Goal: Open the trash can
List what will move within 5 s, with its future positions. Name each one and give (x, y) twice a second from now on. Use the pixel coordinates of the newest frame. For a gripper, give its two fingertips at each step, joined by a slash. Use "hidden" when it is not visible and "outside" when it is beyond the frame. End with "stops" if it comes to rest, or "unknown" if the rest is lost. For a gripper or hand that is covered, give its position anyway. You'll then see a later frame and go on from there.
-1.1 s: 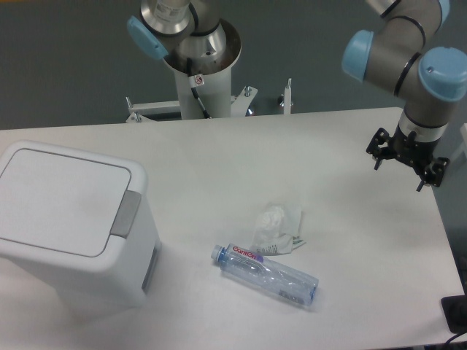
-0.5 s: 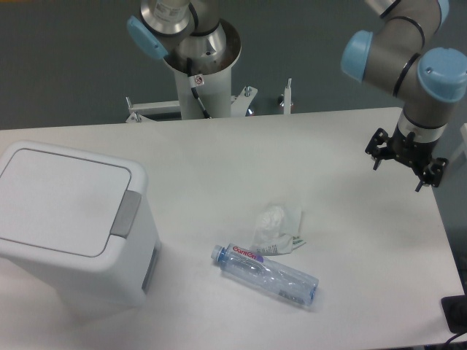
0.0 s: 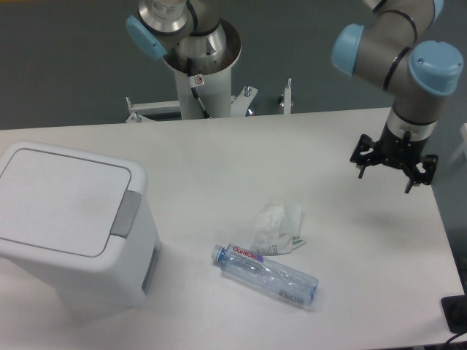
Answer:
white trash can lid: (61, 202) (61, 202) (61, 202) (61, 202) (61, 202) (61, 202) (61, 202) (61, 202) (61, 202) (36, 182) (10, 167)
gripper: (407, 189)/(364, 177) (369, 210)/(326, 201) (330, 236)/(284, 231) (286, 222)/(235, 214) (216, 217)/(162, 202) (192, 224)/(137, 207) (185, 232)/(131, 214) (183, 235)/(130, 218) (183, 235)/(130, 217) (191, 238)/(138, 222) (192, 238)/(138, 222)

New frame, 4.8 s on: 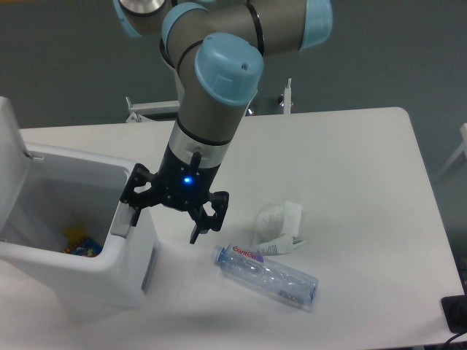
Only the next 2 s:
white trash can lid: (10, 162) (9, 174) stops
gripper: (193, 239)/(140, 223) (203, 238)/(147, 222) (347, 218)/(293, 217) (424, 200)/(373, 194) (433, 195)/(388, 179)

